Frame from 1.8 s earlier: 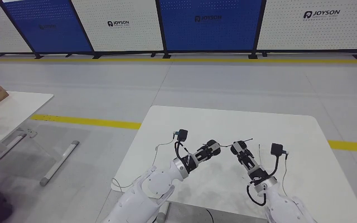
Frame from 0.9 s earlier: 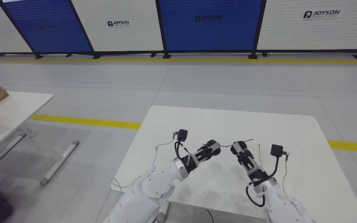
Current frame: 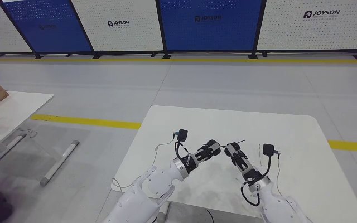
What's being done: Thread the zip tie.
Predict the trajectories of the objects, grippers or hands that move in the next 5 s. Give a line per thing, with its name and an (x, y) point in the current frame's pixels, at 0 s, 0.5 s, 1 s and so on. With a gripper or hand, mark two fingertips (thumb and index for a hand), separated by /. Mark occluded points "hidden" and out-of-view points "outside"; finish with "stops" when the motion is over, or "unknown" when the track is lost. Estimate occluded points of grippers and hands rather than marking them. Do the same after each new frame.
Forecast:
black zip tie 2: (233, 144) (235, 143) (237, 143) (239, 143) (241, 142) (241, 142) (239, 143) (238, 143) (234, 144) (236, 145) (239, 146)
robot's right gripper: (227, 144)/(227, 144) (234, 143)/(234, 143) (233, 142)/(233, 142) (232, 142)/(232, 142) (234, 141)/(234, 141) (232, 142)/(232, 142) (234, 142)/(234, 142) (233, 143)/(233, 143) (228, 143)/(228, 143) (230, 144)/(230, 144) (229, 143)/(232, 144)

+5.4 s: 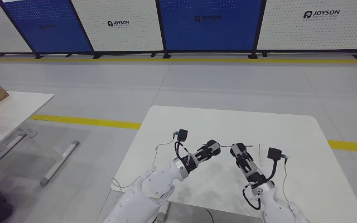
robot's left gripper: (220, 143)/(220, 143) (220, 143)/(220, 143) (220, 143)/(220, 143) (217, 145)/(223, 142) (223, 145)/(223, 145) (225, 148)/(226, 148) (223, 146)/(223, 146) (225, 146)/(225, 146) stops
robot's right gripper: (232, 144)/(233, 144) (227, 145)/(227, 145) (228, 145)/(228, 145) (229, 145)/(229, 145) (231, 145)/(231, 145) (230, 146)/(231, 146) (231, 147)/(234, 147) (233, 149)/(242, 149) (235, 145)/(235, 145) (232, 145)/(232, 145) (232, 145)/(232, 145)

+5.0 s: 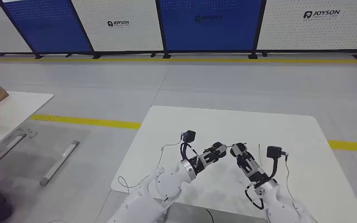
black zip tie 1: (216, 149) (216, 149) (217, 149) (217, 149) (218, 149) (218, 149) (218, 148) (214, 143) (212, 140) (215, 142) (218, 144)
black zip tie 2: (234, 146) (235, 146) (237, 146) (238, 146) (238, 146) (238, 146) (235, 146) (232, 139) (230, 134) (233, 136) (236, 139)
robot's left gripper: (225, 146)/(227, 145) (215, 149)/(228, 146) (220, 145)/(224, 144) (223, 145)/(223, 144) (220, 146)/(227, 144) (223, 145)/(223, 145) (225, 146)/(225, 146) (220, 140)/(220, 140) (216, 135)/(216, 135) (220, 139)/(220, 139) (223, 141)/(223, 141)
robot's right gripper: (232, 145)/(232, 145) (235, 145)/(235, 145) (236, 145)/(237, 145) (237, 144)/(237, 144) (237, 144)/(237, 144) (237, 144)/(237, 144) (234, 146)/(234, 146) (233, 147)/(242, 148) (238, 148)/(251, 153) (230, 154)/(253, 152) (227, 157)/(248, 153)

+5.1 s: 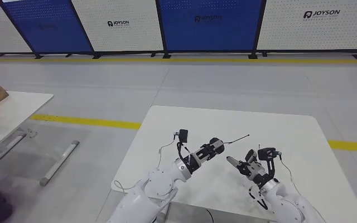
black zip tie 2: (237, 140) (237, 140) (238, 141) (241, 143) (241, 141) (242, 143) (241, 144) (242, 143) (243, 144) (239, 145) (240, 145)
robot's left gripper: (223, 141)/(223, 140) (222, 141)/(223, 141) (223, 141)/(223, 141) (227, 143)/(227, 143) (226, 141)/(226, 141) (227, 143)/(227, 143) stops
robot's right gripper: (226, 158)/(247, 153) (228, 155)/(246, 151) (228, 152)/(238, 149) (229, 149)/(235, 148) (226, 150)/(238, 148) (227, 148)/(237, 146) (230, 146)/(231, 146) (230, 147)/(230, 146) (226, 148)/(233, 146) (231, 147)/(231, 147) (226, 149)/(226, 149)

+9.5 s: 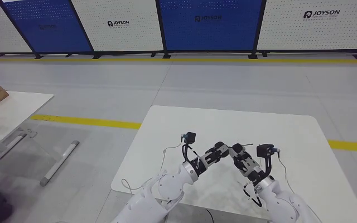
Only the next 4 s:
black zip tie 1: (223, 148) (224, 149) (225, 150) (226, 151) (226, 151) (226, 151) (226, 151) (226, 153) (212, 143)
black zip tie 2: (240, 146) (234, 147) (237, 147) (240, 147) (238, 147) (236, 148) (233, 150) (230, 152) (215, 141)
robot's left gripper: (227, 145)/(228, 145) (228, 146)/(228, 146) (227, 148)/(233, 147) (231, 148)/(232, 148) (231, 147)/(231, 147) (231, 147)/(231, 147) (231, 148)/(232, 148) (232, 150)/(232, 150) (218, 138)/(218, 138)
robot's right gripper: (226, 148)/(233, 146) (230, 147)/(230, 147) (231, 148)/(231, 148) (231, 148)/(231, 148) (230, 148)/(230, 148) (228, 149)/(228, 149) (226, 150)/(226, 150) (225, 151)/(225, 151) (233, 146)/(242, 145)

